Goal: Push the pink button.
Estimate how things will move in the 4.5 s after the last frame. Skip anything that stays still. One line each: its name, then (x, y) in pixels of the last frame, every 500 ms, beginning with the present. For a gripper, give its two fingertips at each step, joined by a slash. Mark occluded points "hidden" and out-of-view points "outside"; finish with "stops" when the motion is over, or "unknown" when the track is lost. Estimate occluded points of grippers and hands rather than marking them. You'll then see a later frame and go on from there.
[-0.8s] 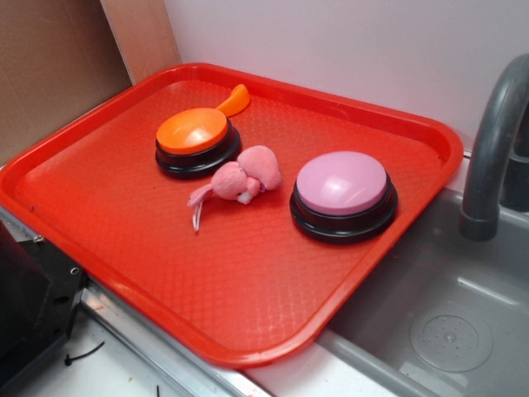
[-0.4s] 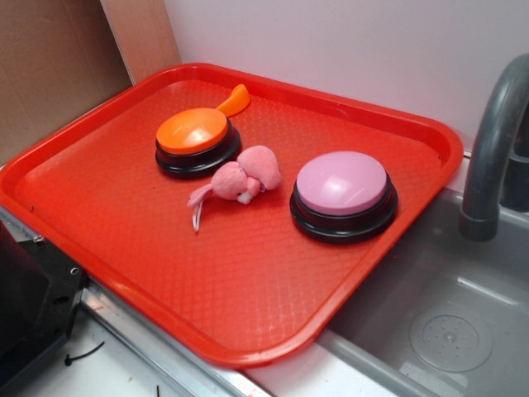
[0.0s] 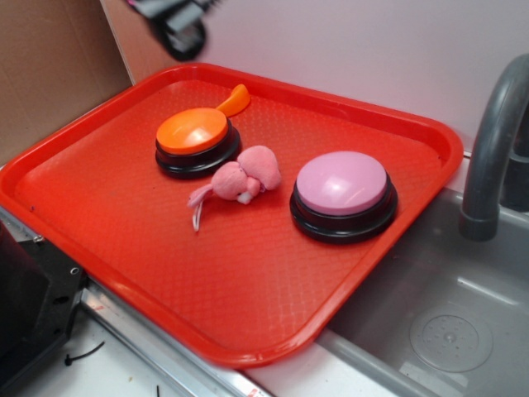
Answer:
robot's right gripper: (171, 21)/(201, 55) (232, 48)/(257, 95) (312, 102)/(337, 148) (342, 145)/(375, 189) (360, 156)/(391, 198) (342, 149)/(370, 191) (334, 119)/(362, 162) (323, 105)/(352, 147) (317, 90)/(347, 133) (309, 82)/(339, 126)

